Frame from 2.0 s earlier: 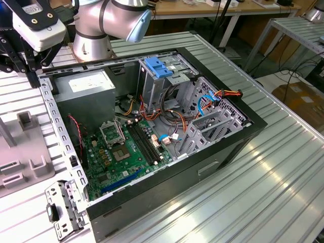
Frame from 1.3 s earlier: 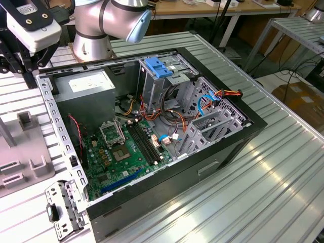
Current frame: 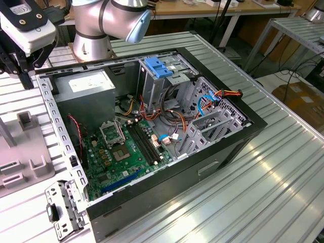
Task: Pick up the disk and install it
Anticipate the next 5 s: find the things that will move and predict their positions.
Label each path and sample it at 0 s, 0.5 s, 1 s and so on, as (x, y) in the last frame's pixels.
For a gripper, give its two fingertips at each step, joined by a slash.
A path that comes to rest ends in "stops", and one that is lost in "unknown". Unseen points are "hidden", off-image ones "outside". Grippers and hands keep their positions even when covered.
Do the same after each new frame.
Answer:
gripper: (31, 88)/(30, 88) (29, 88)/(29, 88) (28, 88)/(28, 88) (27, 88)/(26, 88) (26, 89)/(25, 89) (24, 89)/(24, 89) (23, 89)/(22, 89) (21, 90)/(21, 90) (19, 90)/(19, 90) (17, 90)/(17, 91) (16, 91)/(15, 91)

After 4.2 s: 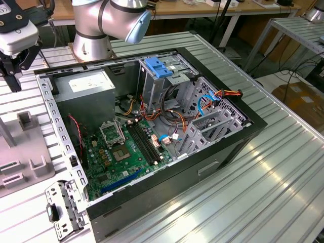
gripper: (18, 90)/(18, 90) (16, 91)/(16, 91) (15, 91)/(15, 91) (14, 91)/(14, 91) (13, 91)/(13, 91) (12, 92)/(11, 92) (11, 92)/(10, 92) (10, 92)/(10, 92) stops

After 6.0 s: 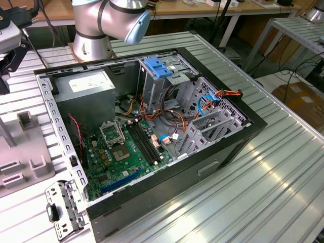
gripper: (6, 93)/(6, 93) (5, 93)/(5, 93) (4, 93)/(4, 93) (3, 94)/(2, 94) (1, 94)/(1, 94) outside outside outside outside outside outside

